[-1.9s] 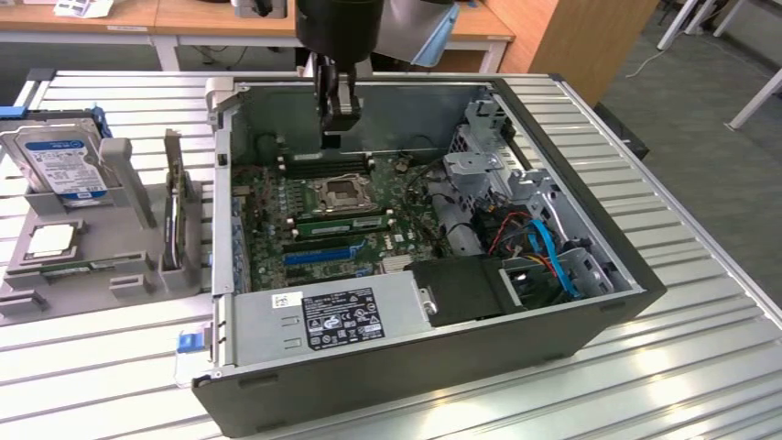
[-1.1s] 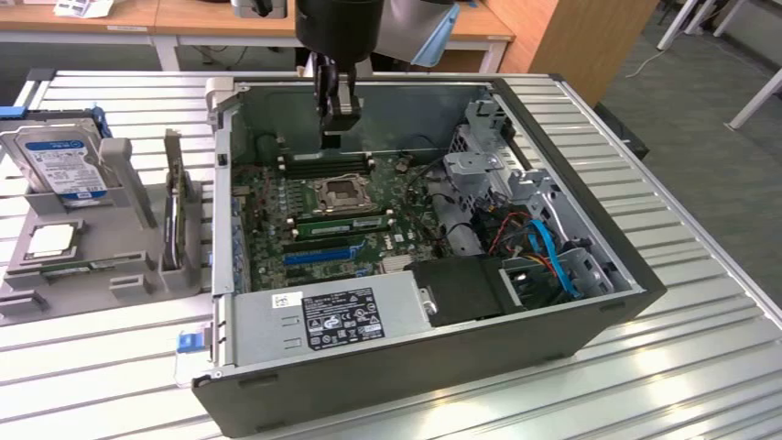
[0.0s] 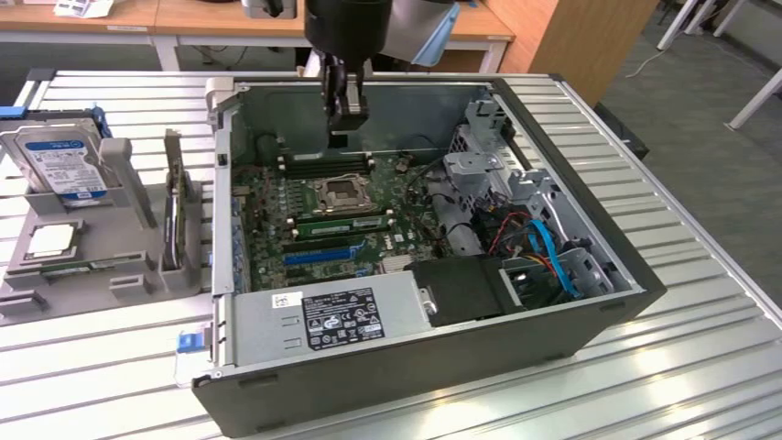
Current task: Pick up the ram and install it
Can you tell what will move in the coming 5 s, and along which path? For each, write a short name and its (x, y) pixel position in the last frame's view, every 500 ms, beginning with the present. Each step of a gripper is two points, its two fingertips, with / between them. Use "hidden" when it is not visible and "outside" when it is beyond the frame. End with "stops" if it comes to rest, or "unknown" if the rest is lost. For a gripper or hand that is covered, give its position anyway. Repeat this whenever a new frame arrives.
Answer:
black two-finger gripper: (338, 147)/(338, 143) (349, 146)/(349, 142) (359, 145)/(359, 142) stops

